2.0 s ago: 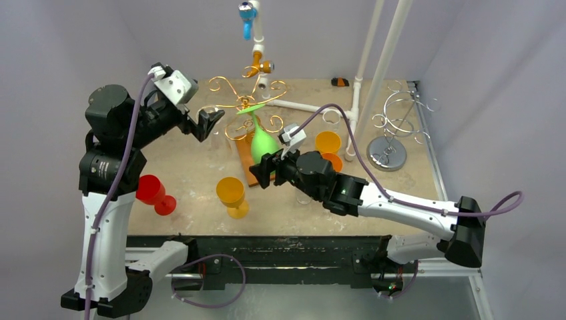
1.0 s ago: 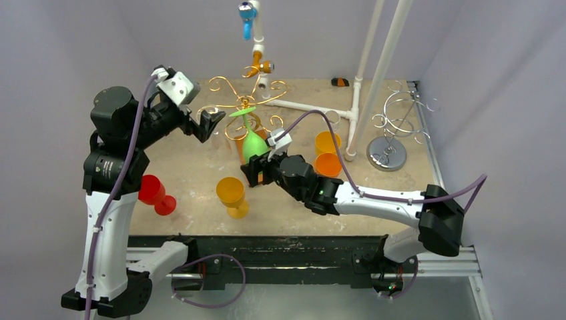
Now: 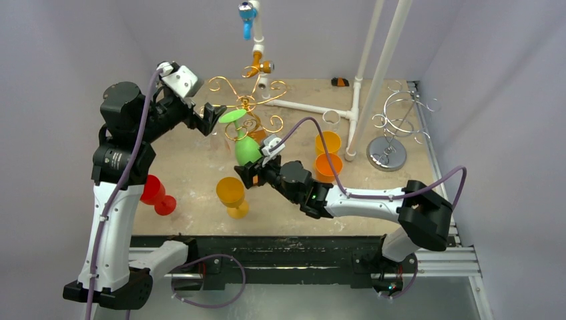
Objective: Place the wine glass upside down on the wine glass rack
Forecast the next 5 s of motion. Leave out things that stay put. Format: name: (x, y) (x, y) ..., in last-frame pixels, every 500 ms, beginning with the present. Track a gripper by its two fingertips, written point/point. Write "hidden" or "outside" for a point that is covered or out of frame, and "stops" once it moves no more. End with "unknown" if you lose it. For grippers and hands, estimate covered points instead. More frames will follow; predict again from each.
robot's left gripper: (199, 80)/(226, 106) (199, 80)/(226, 105) (199, 80)/(226, 105) (199, 80)/(226, 105) (199, 79)/(226, 105) (199, 81)/(227, 106) (201, 83)/(228, 107) (208, 85)/(233, 105) (193, 72)/(221, 88) (206, 76)/(228, 90) (232, 87)/(251, 103)
robot's right gripper: (236, 166)/(254, 153) (235, 171)/(252, 156) (236, 175)/(253, 159) (239, 173)/(256, 158) (240, 174)/(261, 157) (259, 172)/(282, 155) (281, 101)/(307, 96) (278, 93)/(300, 91) (276, 84)/(290, 82) (278, 89)/(291, 87) (284, 86)/(287, 86)

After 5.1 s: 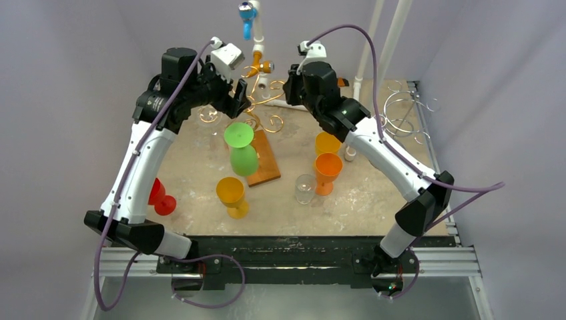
green wine glass: (241, 149) (241, 149) (235, 151) (232, 151) (230, 149) (222, 144) (224, 145) (229, 147) (237, 149) stops
gold rack with wooden base: (251, 133) (251, 133) (253, 134) (255, 135) (257, 135) (261, 137) (263, 138) (264, 139) stops
clear smooth wine glass: (214, 139) (214, 137) (213, 135) (214, 131) (215, 127) hidden hidden hidden hidden hidden hidden
robot's left gripper: (233, 87)/(251, 103) (239, 92)/(250, 102) (242, 96)/(247, 100) (248, 97)/(252, 101) (251, 96)/(255, 100) (258, 97)/(261, 100) (263, 98)/(265, 101) (264, 99)/(270, 105) (263, 100)/(271, 108) (262, 96)/(271, 106) (264, 109)/(270, 119)
robot's right gripper: (285, 86)/(287, 86) (284, 88)/(286, 88) (283, 93)/(285, 93) (289, 99)/(292, 99) (290, 105)/(292, 106) (289, 115)/(295, 115) (292, 150)/(310, 149) (297, 123)/(320, 121) (295, 112)/(313, 110) (296, 112)/(308, 110) (296, 112)/(307, 111)

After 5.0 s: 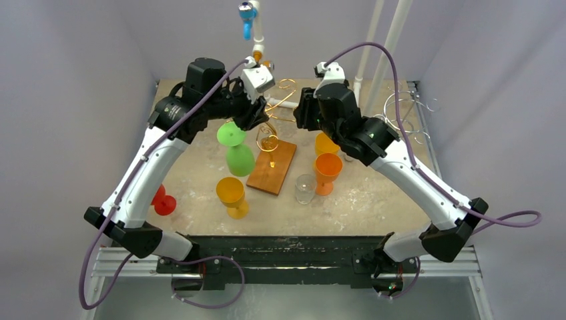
green wine glass: (237, 149) (239, 149) (238, 150) (239, 150) (235, 152) (231, 145) (228, 145) (223, 143) stops
gold rack with wooden base: (267, 141) (267, 141) (267, 141) (267, 141) (267, 141) (267, 141) (265, 140) (262, 138) (262, 138) (258, 137) (255, 136)
robot's left gripper: (263, 108)/(269, 118) (260, 106)/(266, 117) (254, 102)/(259, 112) (255, 110)/(259, 119) (254, 111)/(258, 119) (254, 117)/(255, 119) (251, 115)/(252, 117) (243, 112)/(244, 114) (244, 113)/(245, 115) (244, 112)/(245, 114) (240, 110)/(241, 112)
robot's right gripper: (296, 112)/(307, 111) (298, 114)/(309, 113) (297, 114)/(308, 114) (298, 115)/(309, 115) (298, 115)/(309, 115) (298, 115)/(308, 115) (292, 114)/(303, 114) (282, 109)/(292, 109) (284, 112)/(294, 112) (285, 115)/(294, 116) (279, 114)/(289, 114)

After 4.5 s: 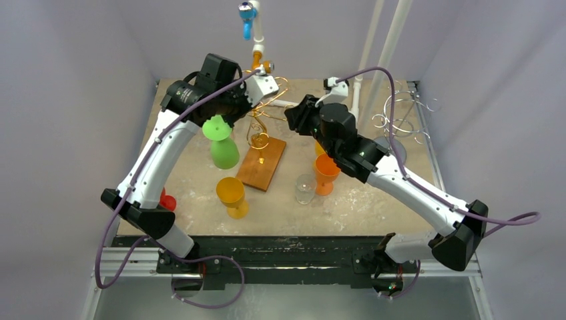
green wine glass: (222, 142) (221, 142) (217, 138) (208, 128) (199, 135) (201, 132) (205, 128) stops
gold rack with wooden base: (258, 137) (256, 136) (251, 132) (248, 128) (241, 130) (243, 128) (247, 128) stops
robot's left gripper: (244, 112)/(245, 114) (241, 110)/(242, 112) (236, 105)/(237, 107) (225, 87)/(232, 97) (225, 71)/(239, 87) (230, 81)/(242, 95) (241, 84)/(250, 96) (245, 85)/(254, 98) (245, 85)/(255, 98) (239, 85)/(249, 97) (233, 71)/(251, 89)
robot's right gripper: (285, 115)/(294, 116) (280, 114)/(290, 115) (274, 112)/(283, 113) (265, 111)/(275, 112) (250, 119)/(259, 119) (254, 115)/(261, 115) (256, 114)/(268, 116) (264, 116)/(284, 118) (269, 117)/(291, 117) stops

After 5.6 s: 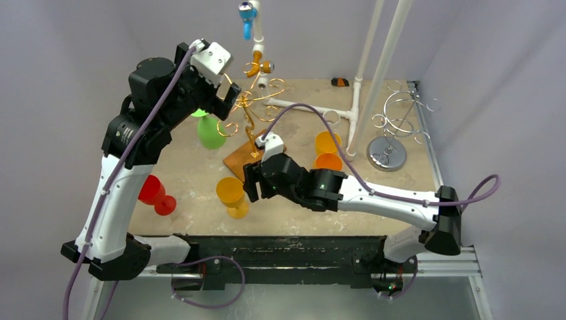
clear ribbed wine glass: hidden hidden hidden hidden (295, 163) (288, 133) (280, 111) (275, 108) (274, 108) (265, 111) (250, 126)
robot's left gripper: (206, 67)/(237, 92) (210, 83)/(238, 108) (209, 80)/(238, 106) (206, 74)/(236, 100) (221, 85)/(246, 113) (239, 102)/(258, 131) (253, 109)/(268, 129) (259, 106)/(262, 109) (251, 101)/(254, 104) (242, 93)/(244, 96) (235, 100)/(236, 105)
robot's right gripper: (245, 185)/(265, 175) (265, 183)/(283, 176) (288, 193)/(302, 188) (293, 191)/(295, 191) (291, 157)/(293, 156) (291, 115)/(293, 114) (278, 106)/(279, 105) (273, 112)/(274, 112) (261, 131)/(273, 124) (264, 147)/(285, 136) (266, 135)/(291, 118)

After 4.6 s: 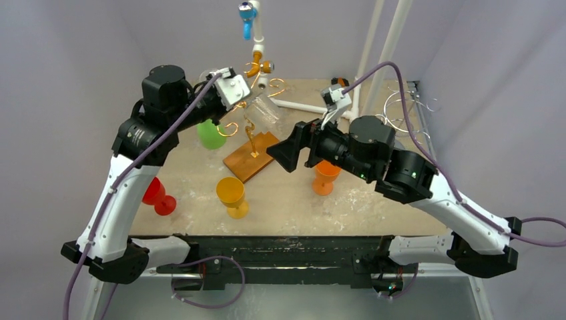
clear ribbed wine glass: (263, 111) (249, 128) (245, 134) (246, 137) (248, 139) (248, 137) (244, 136) (242, 136) (241, 139) (240, 141) (238, 142)
robot's left gripper: (241, 92)/(243, 95) (235, 103)/(236, 107) (235, 106)/(236, 111) (234, 104)/(238, 122) (219, 101)/(232, 140) (212, 106)/(227, 140) (222, 117)/(231, 136) (226, 118)/(234, 137) (233, 122)/(234, 124) stops
robot's right gripper: (269, 147)/(293, 135) (254, 145)/(277, 127) (244, 160)/(261, 142) (244, 160)/(259, 145) (252, 163)/(270, 150) (249, 157)/(267, 145) (243, 157)/(261, 145) (242, 157)/(260, 144) (241, 160)/(259, 148) (238, 160)/(255, 148) (233, 161)/(250, 149)

